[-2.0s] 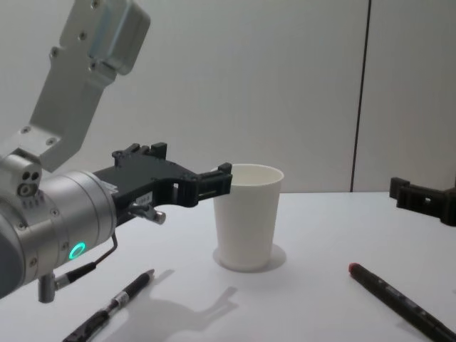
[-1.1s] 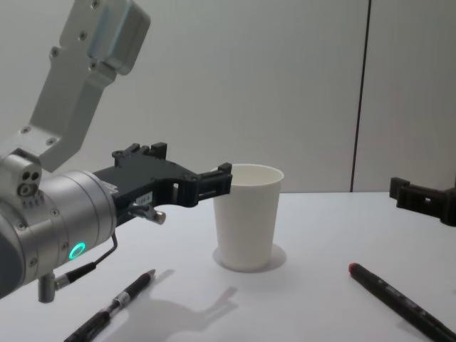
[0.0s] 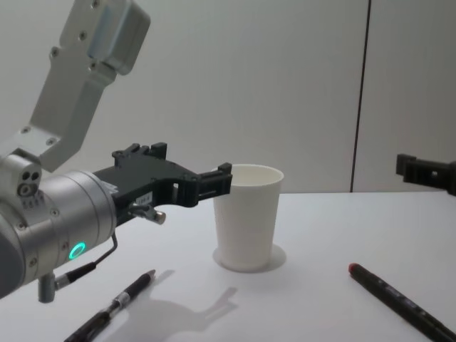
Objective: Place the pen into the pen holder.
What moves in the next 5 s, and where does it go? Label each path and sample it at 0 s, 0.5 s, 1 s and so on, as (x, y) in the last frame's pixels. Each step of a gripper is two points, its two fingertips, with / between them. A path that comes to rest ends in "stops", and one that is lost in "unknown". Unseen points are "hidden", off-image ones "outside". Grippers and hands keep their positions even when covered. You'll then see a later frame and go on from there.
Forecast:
black marker with red ends: (405, 306) (405, 306) (405, 306) (405, 306) (405, 306) (405, 306) (405, 306) (406, 305) (410, 301) (413, 297) (409, 254)
right gripper: (401, 165)/(455, 156) (403, 167)/(455, 164) (383, 193)/(436, 185) (375, 224)/(423, 214) (362, 244)/(405, 233) (355, 259)/(392, 248) (353, 271)/(383, 260) (356, 278)/(380, 268) (367, 277)/(384, 269) (379, 276)/(389, 269) (377, 231)/(389, 226)

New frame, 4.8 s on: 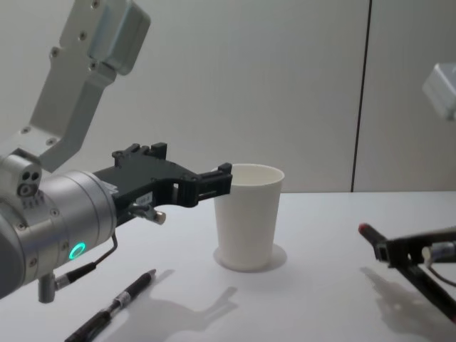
black marker with red ends: (411, 273) (405, 225) (394, 168) (370, 108) (339, 67) (318, 64) (292, 67) (263, 67) (243, 76) (231, 91) (229, 191)
right gripper: (378, 252)/(389, 247) (374, 201)/(390, 195) (362, 144)/(378, 136) (340, 83)/(358, 73) (311, 42)/(329, 29) (294, 40)/(311, 26) (269, 43)/(286, 31) (244, 42)/(261, 31) (224, 55)/(240, 46) (212, 71)/(227, 63) (196, 81)/(229, 66)

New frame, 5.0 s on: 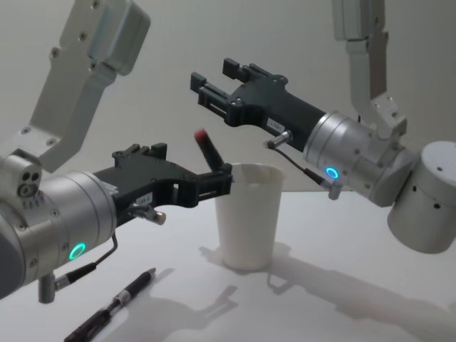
black marker with red ends: (229, 191) (239, 203) stops
left gripper: (161, 150)/(227, 175) (161, 150)/(227, 175) (161, 150)/(227, 175) (161, 150)/(227, 175) (161, 150)/(227, 175) (161, 150)/(227, 175) (161, 150)/(226, 175) (160, 150)/(226, 175) (158, 159)/(223, 182) (144, 183)/(208, 203) (124, 203)/(188, 219)
right gripper: (196, 81)/(229, 66) (189, 84)/(235, 64) (199, 75)/(251, 53) (235, 68)/(294, 48) (298, 76)/(365, 57) (368, 87)/(442, 69) (387, 89)/(448, 72) (405, 91)/(453, 75) (417, 93)/(455, 77) stops

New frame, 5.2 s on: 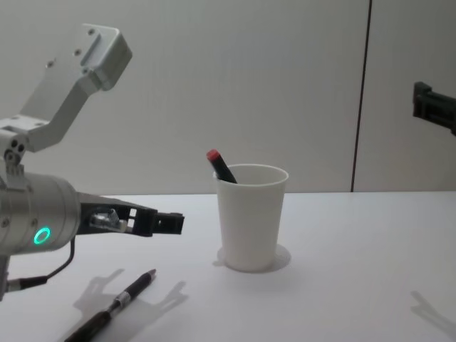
black ballpoint pen: (108, 311) (108, 311) (108, 311) (108, 311) (108, 311) (108, 311) (107, 309) (104, 304) (106, 274) (118, 216) (133, 152)
left gripper: (115, 209)/(180, 223) (98, 227)/(163, 243) (85, 247)/(152, 264) (85, 267)/(150, 286) (89, 283)/(137, 298) (93, 298)/(124, 309) (96, 305)/(114, 313) (98, 301)/(110, 307) (103, 273)/(112, 277) (112, 219)/(122, 222) (120, 157)/(134, 161)

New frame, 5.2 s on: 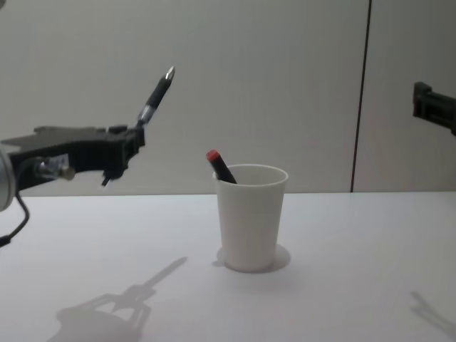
black ballpoint pen: (139, 126) (173, 99) (206, 72) (216, 65) (220, 63) stops
left gripper: (124, 133)/(139, 136) (157, 108)/(173, 111) (191, 83)/(207, 87) (201, 76)/(217, 80) (204, 73)/(222, 78) stops
right gripper: (418, 93)/(455, 77) (416, 92)/(455, 77) (414, 92)/(455, 77) (384, 82)/(438, 72) (347, 71)/(415, 66) (310, 52)/(373, 57) (275, 38)/(335, 49) (240, 25)/(297, 41) (229, 17)/(273, 34) (219, 9)/(248, 27) (217, 9)/(236, 20)

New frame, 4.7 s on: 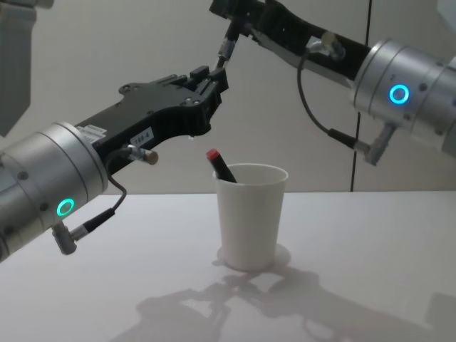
black ballpoint pen: (220, 63) (221, 63) (221, 63) (223, 61) (224, 59) (227, 56) (247, 60) (274, 63) (283, 67) (275, 79) (264, 90)
left gripper: (204, 73)/(222, 78) (204, 74)/(222, 78) (204, 74)/(222, 78) (198, 72)/(231, 78) (190, 72)/(241, 80) (182, 71)/(249, 82) stops
right gripper: (214, 6)/(239, 24) (217, 11)/(235, 19) (217, 10)/(234, 19) (218, 8)/(235, 16) (219, 5)/(236, 12) (222, 1)/(239, 9) (237, 10)/(254, 13) (260, 20)/(277, 20) (266, 30)/(283, 29) (258, 43)/(275, 41) (249, 56)/(266, 54)

